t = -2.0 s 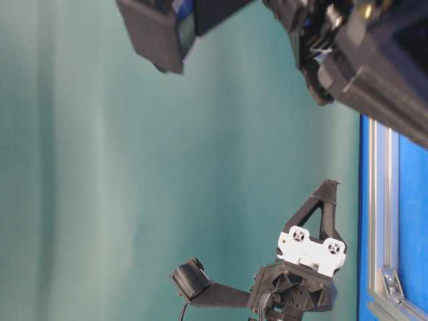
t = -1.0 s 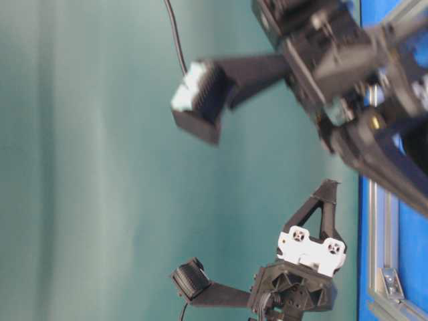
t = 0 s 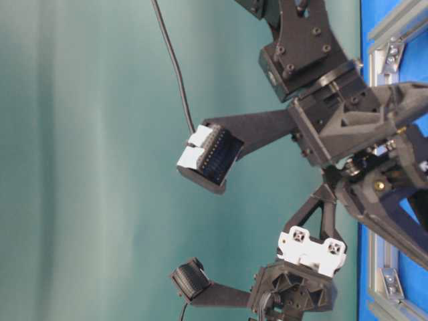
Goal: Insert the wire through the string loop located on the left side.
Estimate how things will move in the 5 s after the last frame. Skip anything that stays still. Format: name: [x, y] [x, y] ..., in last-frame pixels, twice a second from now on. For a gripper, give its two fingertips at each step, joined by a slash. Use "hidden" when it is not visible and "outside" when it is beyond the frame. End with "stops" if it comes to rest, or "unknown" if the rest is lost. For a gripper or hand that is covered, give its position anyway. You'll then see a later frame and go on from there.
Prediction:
left gripper: [336, 183]/[329, 181] [336, 183]/[329, 181] [336, 182]/[329, 180] [332, 182]/[324, 180] [332, 182]/[324, 180] [332, 182]/[325, 180] [334, 183]/[327, 181] [333, 210]/[325, 208] [318, 295]/[311, 293] outside outside

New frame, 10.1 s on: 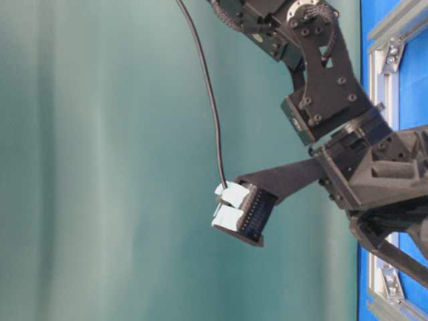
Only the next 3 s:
right gripper: outside outside outside outside [361, 320]/[372, 320] [313, 310]/[325, 307] [262, 298]/[276, 292]

